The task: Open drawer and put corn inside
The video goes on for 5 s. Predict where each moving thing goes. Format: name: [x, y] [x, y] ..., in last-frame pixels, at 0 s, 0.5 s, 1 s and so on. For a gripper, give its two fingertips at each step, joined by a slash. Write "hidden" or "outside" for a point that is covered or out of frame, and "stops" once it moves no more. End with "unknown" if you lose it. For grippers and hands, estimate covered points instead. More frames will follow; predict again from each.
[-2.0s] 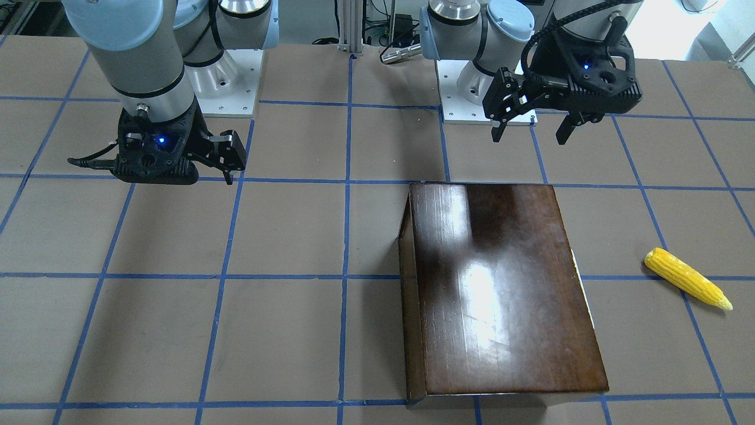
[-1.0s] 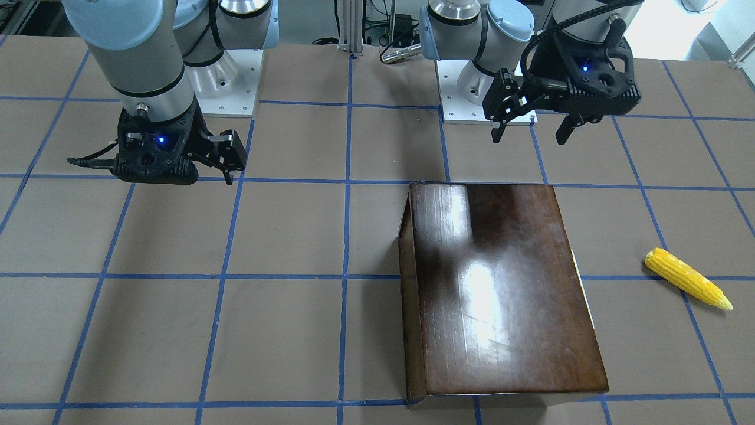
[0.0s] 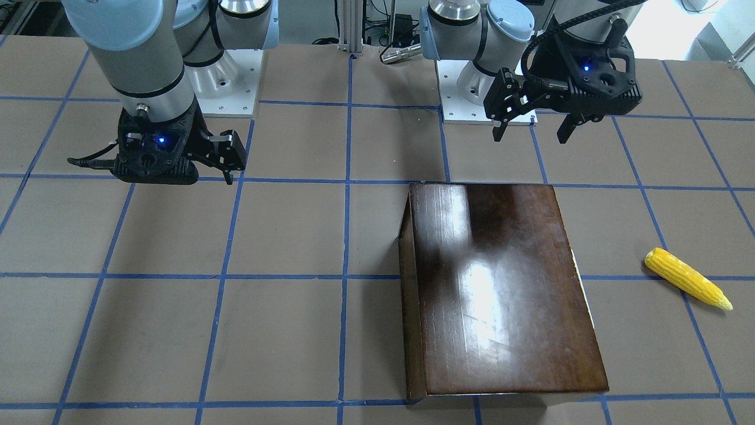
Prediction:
robot's left gripper: [556, 141]/[497, 139] [559, 143]/[500, 141] [548, 152]/[492, 150] [584, 187]/[531, 187] [640, 219]/[589, 216] [650, 255]/[602, 251] [635, 276]/[591, 271] [627, 282]/[584, 277] [619, 287]/[578, 282] stops

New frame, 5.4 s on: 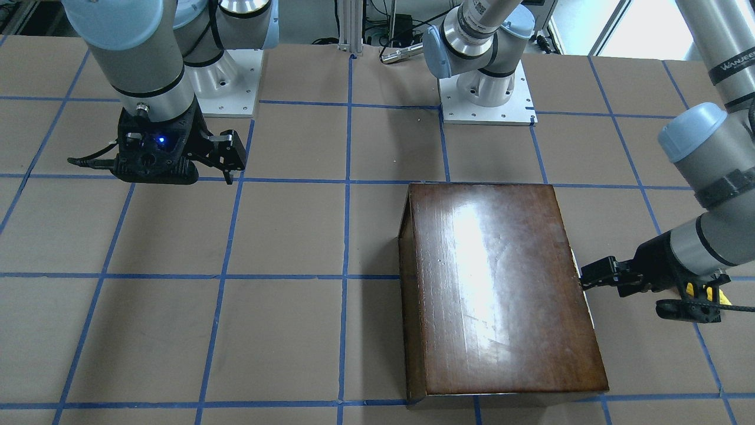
wooden drawer with white handle: [505, 287] [507, 287] [509, 287] [513, 287] [517, 287] [525, 287] [533, 287] [540, 287] [546, 286] [551, 286] [556, 286]
robot's left gripper: [611, 293]/[572, 288] [609, 295]/[572, 291] [609, 296]/[573, 292] [609, 296]/[573, 293] [614, 296]/[579, 294] [626, 295]/[592, 295] [634, 294]/[600, 294] [638, 293]/[605, 293] [647, 290]/[614, 291] [651, 288]/[619, 290] [654, 287]/[621, 289]

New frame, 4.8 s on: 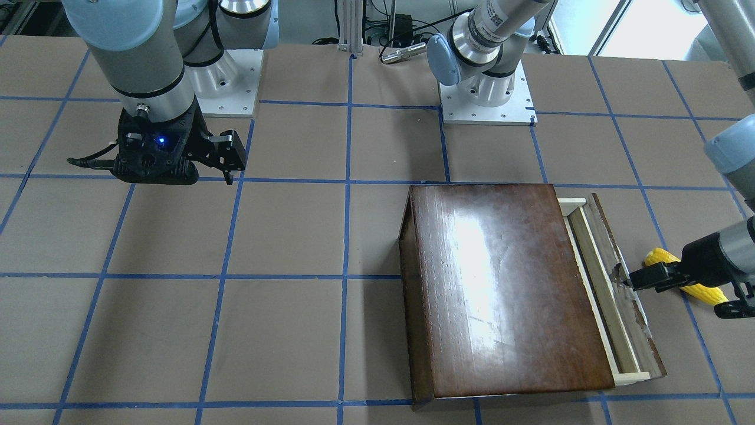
robot's left gripper: [652, 288]/[620, 290] [656, 286]/[624, 289] [658, 285]/[626, 288] [658, 285]/[627, 288] [658, 285]/[626, 288] [659, 285]/[627, 288] [662, 284]/[629, 287] [666, 284]/[633, 286] [690, 278]/[654, 281] [721, 265]/[682, 269] [718, 273]/[680, 274]

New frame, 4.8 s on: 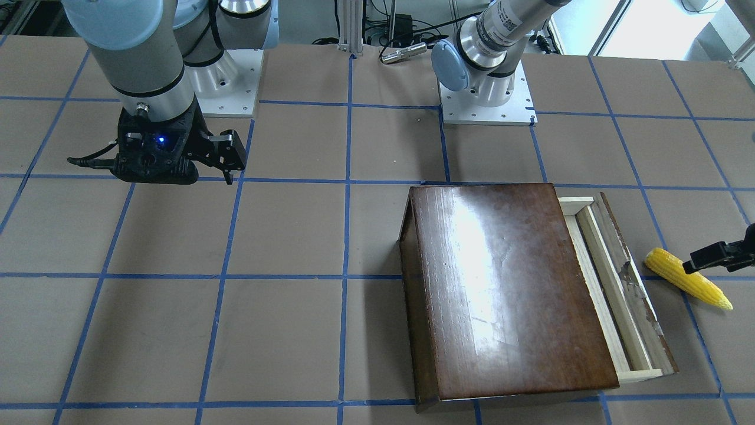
yellow corn cob: [687, 277] [687, 277] [687, 277] [686, 277] [685, 276] [697, 272] [710, 268] [716, 264] [702, 264] [683, 265] [657, 270]
robot's left gripper: [723, 268]/[685, 270] [712, 272]/[675, 273] [701, 274]/[665, 275] [696, 278]/[661, 279] [693, 280]/[663, 281] [688, 283]/[675, 283] [701, 278]/[689, 278] [724, 269]/[713, 268] [719, 265]/[705, 261] [670, 272]/[655, 268] [637, 282]/[623, 278]

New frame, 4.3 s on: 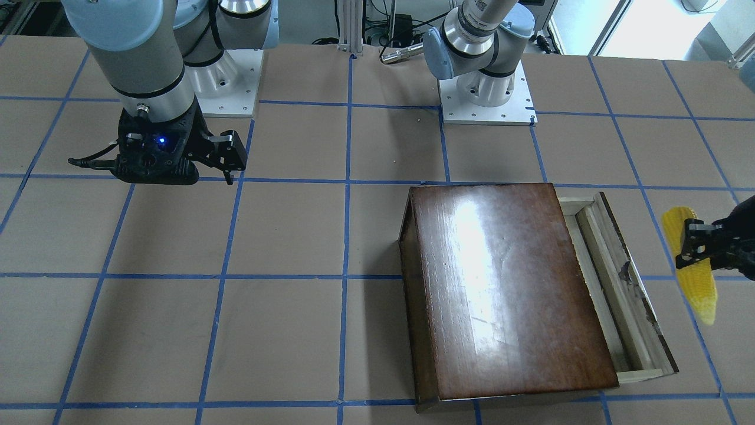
yellow corn cob: [691, 263] [665, 268] [639, 274] [618, 279] [609, 285] [601, 291] [593, 294] [586, 292] stops
robot's left gripper: [686, 270]/[671, 265] [645, 279]/[630, 276] [625, 283]/[611, 280] [635, 282]/[599, 274] [653, 279]/[600, 268] [663, 257]/[607, 245] [641, 227]/[581, 217] [578, 178]/[515, 169] [561, 140]/[498, 133] [566, 139]/[503, 134] [561, 144]/[500, 139]

